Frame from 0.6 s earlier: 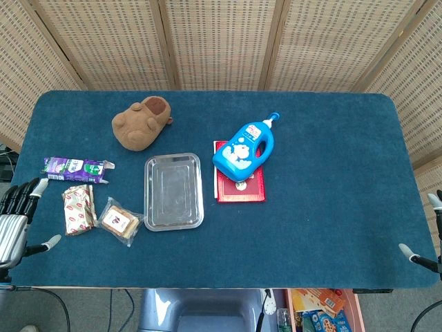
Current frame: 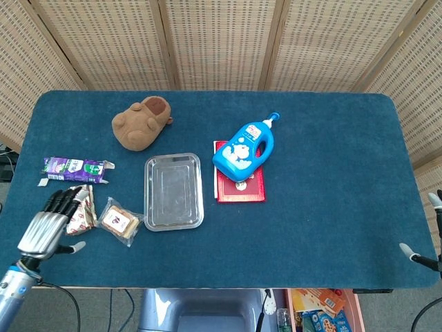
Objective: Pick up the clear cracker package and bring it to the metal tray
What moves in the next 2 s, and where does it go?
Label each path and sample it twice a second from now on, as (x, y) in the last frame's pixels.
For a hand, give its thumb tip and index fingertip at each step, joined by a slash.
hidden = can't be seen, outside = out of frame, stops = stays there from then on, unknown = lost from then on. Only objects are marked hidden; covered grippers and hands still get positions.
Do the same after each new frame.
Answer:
clear cracker package: (120, 221) (120, 221) (119, 219) (144, 187) (171, 190)
left robot hand: (84, 243)/(87, 192) (116, 237)/(135, 195) (119, 229)/(126, 203) (142, 199)/(149, 170) (164, 201)/(178, 167)

